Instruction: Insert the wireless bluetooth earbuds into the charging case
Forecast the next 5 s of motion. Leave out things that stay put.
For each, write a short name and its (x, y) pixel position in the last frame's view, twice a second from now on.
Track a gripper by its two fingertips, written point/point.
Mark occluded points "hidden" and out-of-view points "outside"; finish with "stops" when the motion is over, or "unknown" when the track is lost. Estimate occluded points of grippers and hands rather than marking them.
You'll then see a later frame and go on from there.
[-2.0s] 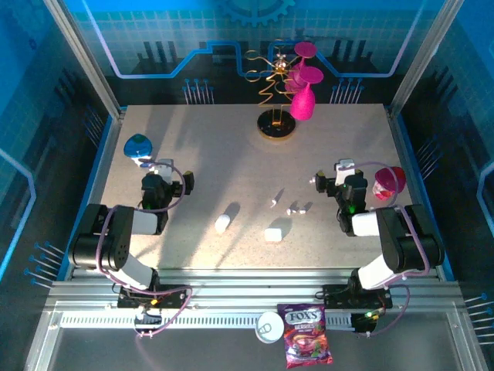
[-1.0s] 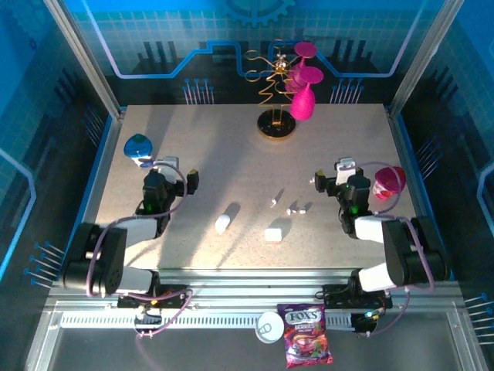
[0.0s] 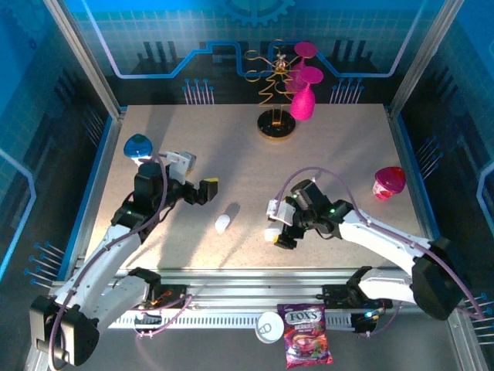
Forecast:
white earbud charging case: (273, 235) (273, 235) (273, 235) (272, 223) (270, 202) (269, 189) (270, 189) (269, 189) (268, 188) (268, 188) (269, 192)
robot's left gripper: (194, 168)/(217, 180) (194, 170)/(217, 181) (195, 172)/(217, 184) (199, 175)/(221, 186) (234, 184)/(249, 185) (261, 190)/(267, 191) (260, 190)/(268, 192) (262, 192)/(268, 193) (265, 190)/(269, 191) (267, 190)/(268, 191) (268, 193)/(268, 196)
robot's right gripper: (276, 238)/(281, 211) (278, 245)/(281, 224) (278, 242)/(279, 229) (278, 231)/(279, 221) (276, 199)/(280, 188) (273, 197)/(276, 187) (275, 195)/(278, 185) (272, 194)/(276, 184) (270, 194)/(274, 184) (268, 198)/(278, 175) (279, 189)/(288, 167)

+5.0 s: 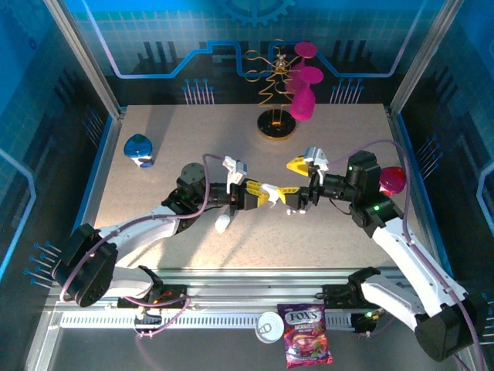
white earbud charging case: (269, 192) (270, 193) (271, 193) (272, 194) (267, 193) (263, 191) (261, 192) (260, 193) stops
robot's left gripper: (268, 193)/(268, 196) (269, 193)/(269, 196) (269, 192)/(269, 195) (270, 196)/(270, 200) (265, 196)/(265, 200) (261, 191)/(262, 195) (258, 194)/(259, 198) (258, 195)/(258, 199) stops
robot's right gripper: (279, 189)/(288, 167) (276, 191)/(284, 171) (278, 186)/(287, 167) (283, 178)/(296, 160) (297, 175)/(314, 168) (296, 197)/(315, 194) (280, 203)/(296, 199) (276, 212)/(291, 207) (280, 217)/(293, 213) (282, 217)/(295, 214) (281, 215)/(291, 213)

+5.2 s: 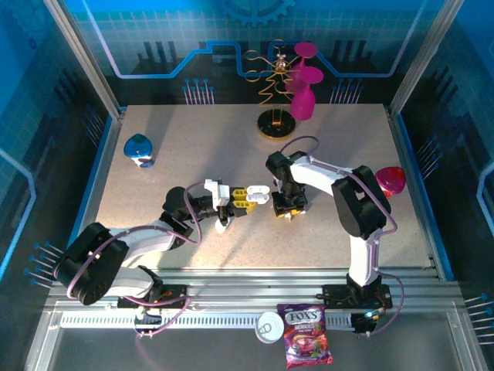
white wireless earbud: (288, 216) (289, 216) (287, 217) hidden hidden hidden (263, 193) hidden hidden hidden (261, 190)
robot's right gripper: (282, 216)/(292, 214) (284, 217)/(292, 215) (284, 217)/(290, 216) (283, 210)/(290, 208) (284, 198)/(290, 196) (280, 186)/(286, 184) (268, 185)/(274, 182) (262, 187)/(267, 183) (260, 187)/(266, 183) (257, 187)/(272, 178) (275, 173)/(292, 169)

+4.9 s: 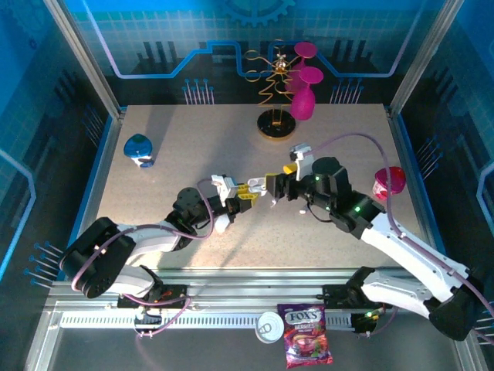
white wireless earbud: (273, 203) (273, 203) (273, 203) (274, 204) (274, 205) hidden hidden (259, 186) (252, 189) (252, 192) hidden
robot's right gripper: (267, 176)/(284, 169) (280, 188)/(295, 191) (269, 197)/(278, 197) (272, 201)/(279, 201) (273, 203)/(279, 203) (280, 194)/(285, 192) (277, 177)/(282, 174) (259, 185)/(263, 181) (251, 189)/(255, 184) stops

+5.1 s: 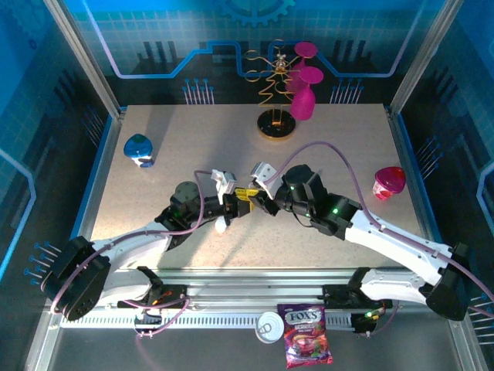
robot's right gripper: (249, 191)/(254, 184) (248, 195)/(258, 179) (263, 181)/(277, 166) (261, 184)/(267, 179) (256, 186)/(262, 180) (254, 187)/(259, 183) (253, 189)/(257, 185) (251, 191)/(256, 186) (254, 188)/(260, 183) (256, 192)/(261, 187) (257, 191)/(260, 189)

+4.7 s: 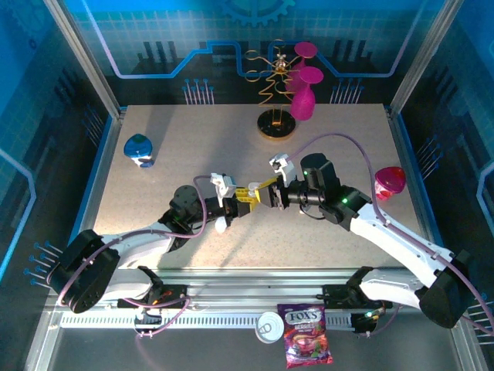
white earbud charging case: (257, 192) (257, 192) (258, 193) (258, 192) (258, 192) (258, 192) (258, 192) (259, 196) (260, 199) (260, 203) (261, 207)
robot's left gripper: (256, 195)/(257, 198) (256, 196)/(257, 199) (256, 197)/(257, 200) (256, 195)/(258, 199) (256, 194)/(258, 197) (256, 193)/(258, 197) (257, 193)/(258, 196) (259, 200)/(259, 204) (259, 202)/(260, 205) (259, 202)/(260, 205) (259, 207)/(260, 211)
robot's right gripper: (257, 191)/(261, 188) (257, 190)/(259, 188) (253, 190)/(255, 188) (253, 191)/(260, 185) (253, 193)/(259, 188) (254, 195)/(260, 190) (256, 194)/(264, 187) (270, 177)/(281, 174) (267, 187)/(277, 183) (273, 202)/(281, 189) (267, 213)/(270, 197)

